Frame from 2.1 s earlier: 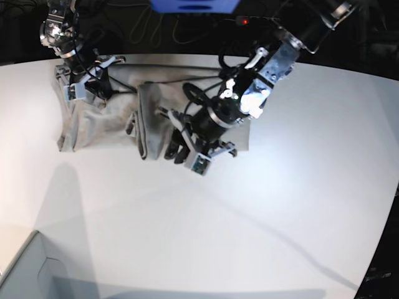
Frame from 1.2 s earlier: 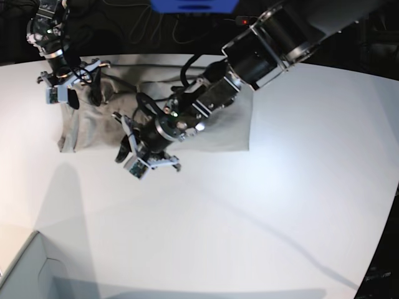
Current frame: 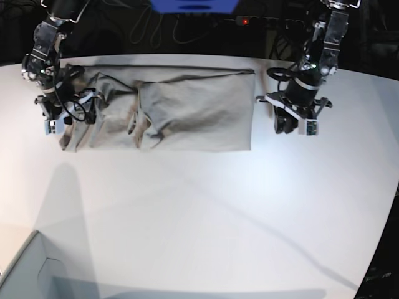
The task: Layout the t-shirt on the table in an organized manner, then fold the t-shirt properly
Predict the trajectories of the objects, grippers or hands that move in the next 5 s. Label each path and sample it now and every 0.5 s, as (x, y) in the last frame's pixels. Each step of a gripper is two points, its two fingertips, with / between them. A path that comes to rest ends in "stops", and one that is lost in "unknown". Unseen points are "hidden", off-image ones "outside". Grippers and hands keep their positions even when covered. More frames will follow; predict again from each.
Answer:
grey t-shirt: (157, 108) (157, 108) (185, 109) (197, 109) (206, 109) stops
robot's left gripper: (287, 131)/(280, 131) (262, 123)/(255, 122) (264, 118)/(257, 118) (263, 119)/(256, 118) (265, 119)/(258, 118) (281, 127)/(263, 125) (335, 119)/(319, 122) (347, 125)/(333, 130) (359, 132)/(344, 138) (354, 122)/(334, 130) (344, 110)/(323, 118)
robot's right gripper: (93, 119)/(75, 119) (81, 121)/(78, 121) (154, 128)/(151, 130) (233, 118)/(231, 121) (236, 127)/(234, 130) (244, 116)/(239, 126) (222, 150)/(206, 170) (173, 116)/(172, 117) (242, 69)/(242, 70) (222, 121)/(222, 122) (242, 125)/(242, 126)

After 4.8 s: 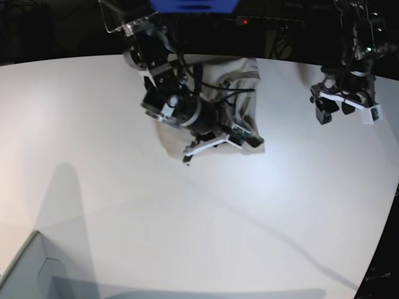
grey t-shirt: (208, 107) (208, 107) (208, 107) (209, 107) (197, 110) (171, 121) (143, 115) (144, 113) stops
robot's left gripper: (345, 112)/(324, 120) (325, 111)/(303, 118) (282, 104)/(249, 110) (262, 113)/(238, 116) (232, 127)/(228, 126) (198, 155)/(195, 152) (149, 160)/(148, 156) (143, 157)/(143, 152) (137, 153)/(137, 139) (127, 218)/(121, 200) (294, 185)/(280, 176)
robot's right gripper: (233, 136)/(232, 136) (249, 118)/(248, 119) (188, 159)/(187, 160) (123, 165)/(123, 165) (96, 155)/(95, 156) (71, 145)/(70, 146) (40, 128)/(39, 128) (47, 114)/(46, 115) (46, 118)/(45, 118) (49, 126)/(48, 126) (113, 97)/(112, 97)

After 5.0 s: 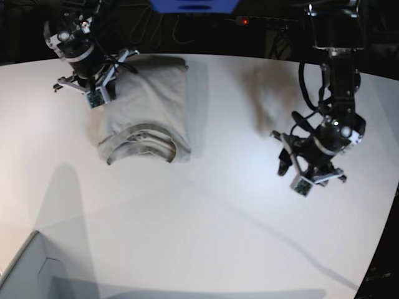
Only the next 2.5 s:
robot's left gripper: (294, 185)/(280, 176) (327, 142)/(312, 136) (330, 114)/(314, 108) (295, 17)/(295, 17) outside (258, 7)/(258, 7)
robot's right gripper: (113, 97)/(112, 97) (114, 95)/(113, 95) (88, 105)/(88, 105) (76, 32)/(75, 32) outside (100, 4)/(99, 5)

